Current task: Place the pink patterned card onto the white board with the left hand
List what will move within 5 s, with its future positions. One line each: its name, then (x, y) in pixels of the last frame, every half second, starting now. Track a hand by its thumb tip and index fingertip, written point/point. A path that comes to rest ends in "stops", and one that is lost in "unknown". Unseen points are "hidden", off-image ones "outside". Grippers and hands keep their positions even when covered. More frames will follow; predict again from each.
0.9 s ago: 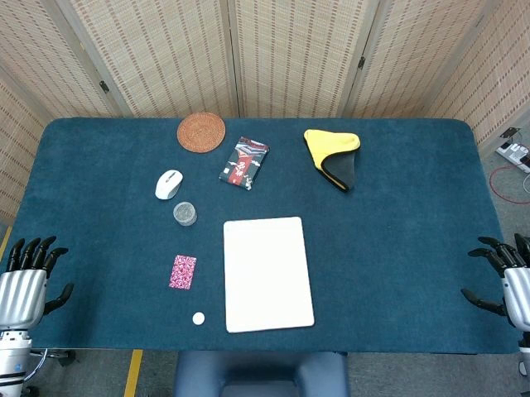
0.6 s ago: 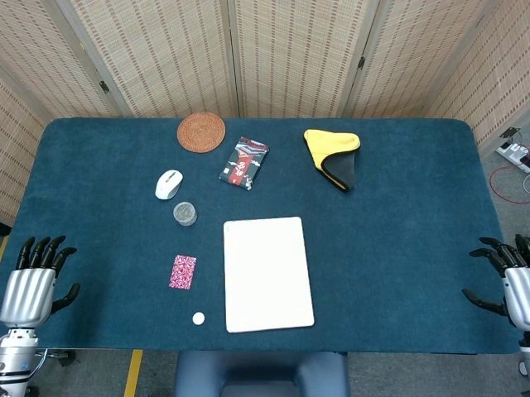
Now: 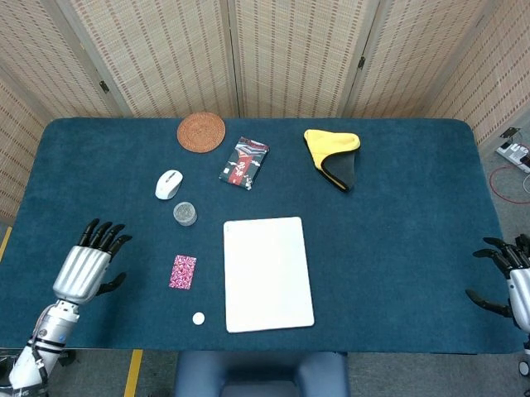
pink patterned card: (182, 272) (182, 272) (182, 272) (182, 272) (182, 272) (182, 275) (193, 274) (238, 271) (255, 265) stops
left robot hand: (124, 274)/(132, 237) (162, 279)/(181, 236) (172, 292)/(193, 251) (173, 291)/(191, 253) (174, 290)/(190, 254) (176, 289)/(190, 255) (185, 287)/(201, 253) (229, 283)/(250, 253) (237, 281)/(261, 250) (221, 289)/(240, 268) (207, 308)/(221, 296)
right robot hand: (466, 290)/(473, 254) (470, 292)/(478, 256) (473, 292)/(480, 256) (474, 293)/(482, 257) (475, 294)/(484, 258) (476, 294)/(484, 259) (477, 295)/(486, 259) (483, 297)/(493, 261) (482, 296)/(492, 260) (479, 296)/(488, 260) (476, 297)/(486, 260)

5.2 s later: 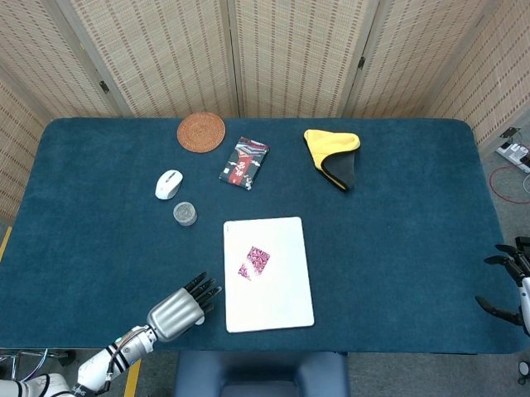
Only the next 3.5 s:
small white disc: (199, 318) (199, 318) (199, 319) (198, 320) (201, 318) (212, 302) (239, 279) (258, 268)
left robot hand: (201, 315)/(214, 307) (199, 316)/(212, 306) (198, 318)/(212, 307) (197, 319)/(211, 307) (199, 318)/(215, 306) (207, 306)/(223, 290) (235, 285)/(251, 264) (253, 275)/(269, 252)
right robot hand: (475, 298)/(484, 261) (475, 297)/(484, 261) (475, 298)/(484, 261) (475, 298)/(484, 261) (475, 298)/(484, 261) (475, 297)/(484, 261) (480, 297)/(489, 261) (485, 297)/(496, 261)

